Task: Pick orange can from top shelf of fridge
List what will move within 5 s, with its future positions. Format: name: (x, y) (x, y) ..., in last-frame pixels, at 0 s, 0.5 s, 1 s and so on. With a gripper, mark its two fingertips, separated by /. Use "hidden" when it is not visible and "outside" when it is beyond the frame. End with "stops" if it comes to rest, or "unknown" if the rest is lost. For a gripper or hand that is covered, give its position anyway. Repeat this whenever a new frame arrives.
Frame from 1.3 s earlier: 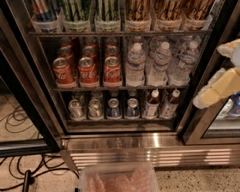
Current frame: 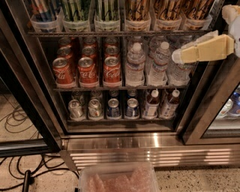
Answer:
robot gripper: (174, 57)/(225, 10) (173, 54)/(222, 12) (170, 44)/(213, 17) (172, 35)/(211, 15) (170, 35)/(215, 13) (168, 36)/(217, 12) (167, 32)/(214, 11) (168, 31)/(214, 13) (170, 29)/(214, 13) (175, 24)/(213, 11) (180, 18)/(215, 7)

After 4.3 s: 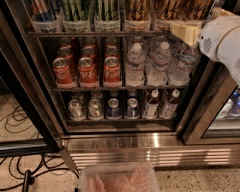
orange LaCroix can: (198, 10) (198, 10) (198, 10) (198, 10) (198, 10) (198, 10) (198, 9) (198, 9) (200, 7) (204, 3) (208, 1)
robot gripper: (172, 27)/(214, 12) (180, 20)/(214, 9) (181, 15)/(217, 5) (184, 13)/(220, 4) (184, 13)/(221, 4) (184, 11)/(218, 3) (185, 9)/(215, 3) (185, 9)/(213, 4) (187, 7)/(214, 2) (190, 5)/(217, 0) (194, 4)/(220, 0)

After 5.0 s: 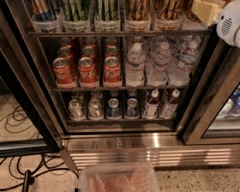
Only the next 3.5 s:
orange LaCroix can: (208, 1) (214, 10) (217, 20) (218, 30) (220, 41) (212, 49) (202, 51) (166, 62)
robot gripper: (194, 4)/(220, 0) (201, 13)/(226, 5) (204, 25)/(228, 14) (205, 38)/(228, 24) (205, 51)/(228, 34) (198, 59)/(221, 41) (188, 62)/(211, 44) (155, 73)/(173, 52)

